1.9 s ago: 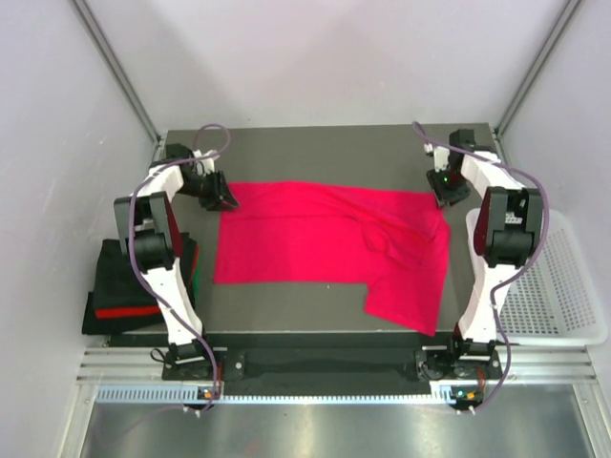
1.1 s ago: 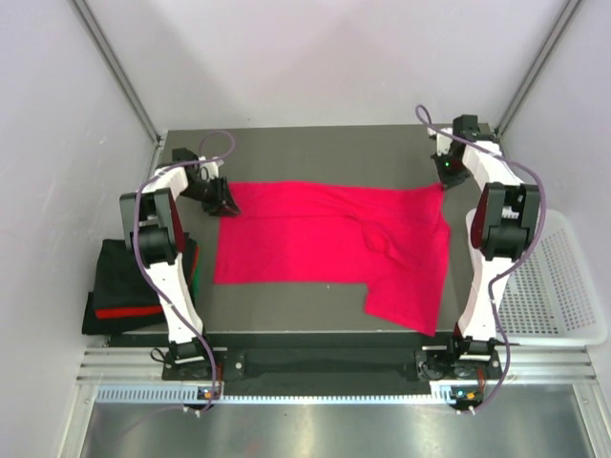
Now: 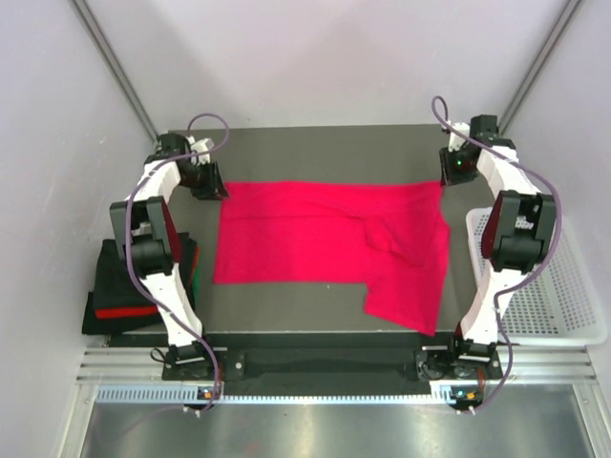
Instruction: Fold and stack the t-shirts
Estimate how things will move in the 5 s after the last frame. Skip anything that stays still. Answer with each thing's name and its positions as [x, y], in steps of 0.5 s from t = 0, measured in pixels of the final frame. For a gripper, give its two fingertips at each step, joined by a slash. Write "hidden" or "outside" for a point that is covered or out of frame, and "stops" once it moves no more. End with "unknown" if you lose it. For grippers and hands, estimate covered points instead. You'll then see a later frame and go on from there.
robot's left gripper: [224, 198]/[229, 197] [234, 193]/[238, 191] [235, 182]/[240, 180] [227, 166]/[233, 165] [234, 196]/[241, 196] [218, 210]/[226, 212] [218, 214]/[226, 215] [217, 215]/[226, 217] [214, 217]/[223, 219] stops
robot's right gripper: [442, 185]/[448, 184] [425, 195]/[432, 194] [425, 182]/[433, 180] [430, 183]/[440, 181] [386, 218]/[393, 212] [376, 226]/[383, 220] [373, 232]/[379, 225] [371, 234]/[377, 226] [372, 231]/[372, 231] [364, 235]/[364, 235] [369, 234]/[374, 226]

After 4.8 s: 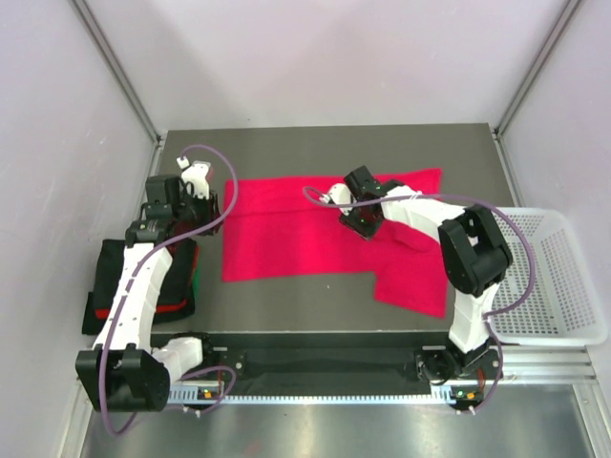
robot's left gripper: [214, 219]/[223, 221] [213, 219]/[222, 221] [212, 219]/[222, 220] [212, 219]/[222, 221] [213, 220]/[222, 221] [213, 220]/[223, 222] [229, 213]/[238, 215] [224, 185]/[234, 186] [228, 188]/[228, 188] [229, 175]/[229, 175] [231, 166]/[231, 166]
robot's right gripper: [365, 237]/[369, 229] [371, 233]/[376, 225] [369, 236]/[374, 228] [373, 234]/[374, 232] [369, 232]/[370, 230] [363, 232]/[365, 230] [389, 208]/[397, 199] [408, 197]/[417, 190] [411, 195]/[420, 189] [419, 183]/[428, 178] [420, 178]/[429, 174]

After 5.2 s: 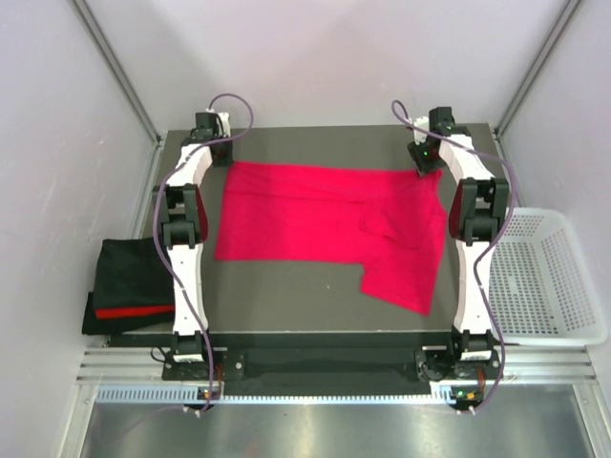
bright pink-red t-shirt: [338, 225] [338, 225] [338, 225] [338, 225] [338, 225] [337, 224] [337, 222] [337, 222] [337, 217] [336, 209] [336, 203]
robot's left gripper: [230, 165]/[230, 165] [206, 154]/[226, 152] [217, 198]/[234, 198] [216, 200]/[233, 200] [214, 201]/[232, 201] [216, 228]/[232, 229] [210, 245]/[223, 246] [213, 258]/[225, 259] [220, 258]/[220, 258] [219, 224]/[219, 224] [226, 197]/[226, 197]
robot's right gripper: [420, 176]/[429, 172] [439, 175]/[449, 168] [437, 302]/[437, 292] [432, 317]/[428, 308] [428, 316]/[425, 310] [424, 284]/[424, 284] [424, 281]/[424, 281] [424, 281]/[424, 281] [428, 271]/[428, 271] [436, 213]/[436, 213] [426, 173]/[426, 173]

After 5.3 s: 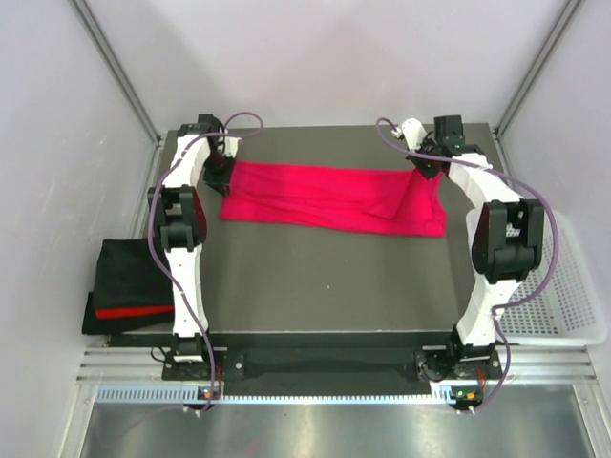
bright pink-red t-shirt: [336, 198] [335, 196] [335, 197] [335, 197] [334, 197] [334, 197] [334, 197] [334, 197] [334, 197] [334, 197] [338, 211]
robot's left gripper: [227, 196]/[227, 196] [232, 189]/[232, 189] [222, 184]/[230, 185] [245, 204]/[251, 206] [240, 206]/[246, 207] [229, 216]/[240, 220] [232, 202]/[242, 216] [233, 204]/[241, 217] [224, 209]/[233, 224] [229, 220]/[229, 220] [239, 253]/[239, 253]
robot's right gripper: [420, 170]/[420, 170] [425, 159]/[425, 159] [420, 167]/[426, 162] [400, 199]/[405, 195] [394, 210]/[398, 207] [387, 146]/[392, 142] [402, 184]/[409, 177] [404, 191]/[410, 185] [403, 199]/[409, 193] [404, 202]/[410, 196] [403, 218]/[409, 213]

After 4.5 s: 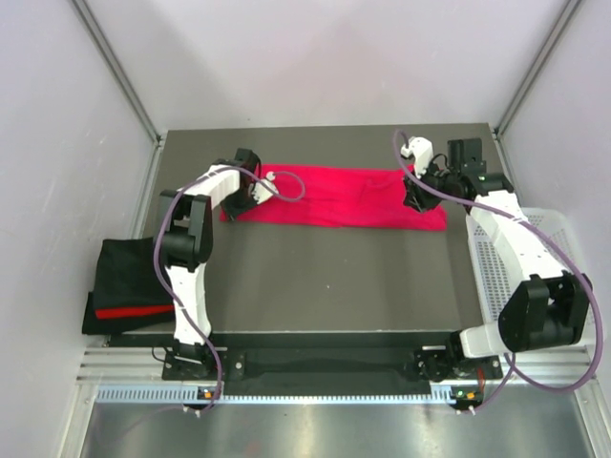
bright pink-red t-shirt: [334, 197] [338, 212] [334, 236] [334, 237] [334, 237] [334, 237] [333, 230] [332, 223] [331, 219] stops
robot's left gripper: [229, 220]/[229, 220] [239, 253]/[239, 253] [267, 299]/[269, 311] [247, 236]/[259, 250] [254, 245]/[266, 255] [260, 247]/[272, 255] [257, 247]/[270, 255] [250, 241]/[270, 251] [241, 264]/[258, 271] [245, 272]/[257, 276] [256, 288]/[256, 288]
robot's right gripper: [404, 202]/[410, 196] [403, 218]/[409, 213] [403, 208]/[410, 203] [421, 192]/[431, 188] [422, 190]/[434, 188] [419, 189]/[427, 188] [415, 178]/[415, 178] [391, 131]/[395, 129] [406, 143]/[418, 141] [382, 217]/[390, 218] [352, 258]/[361, 261]

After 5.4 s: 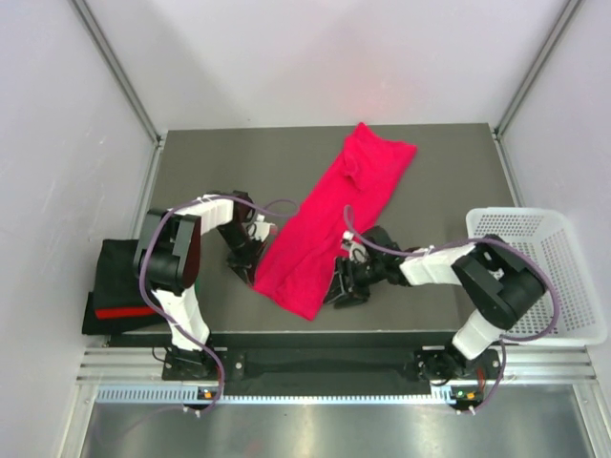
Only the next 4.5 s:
bright pink-red t-shirt: [332, 220] [332, 220] [333, 219] [336, 213] [352, 193] [353, 191] [354, 187] stops
robot's left gripper: [253, 285]/[253, 285] [253, 285]/[253, 285] [252, 285]/[252, 285] [255, 270]/[255, 270] [294, 207]/[294, 207] [310, 184]/[310, 184] [315, 176]/[315, 176] [289, 171]/[309, 183] [266, 213]/[286, 214] [284, 222]/[301, 216]
robot's right gripper: [323, 301]/[334, 305] [309, 311]/[320, 313] [308, 312]/[315, 314] [328, 289]/[328, 289] [358, 241]/[358, 241] [370, 228]/[370, 228] [377, 206]/[377, 206] [376, 215]/[383, 218] [356, 244]/[364, 252] [351, 242]/[360, 251]

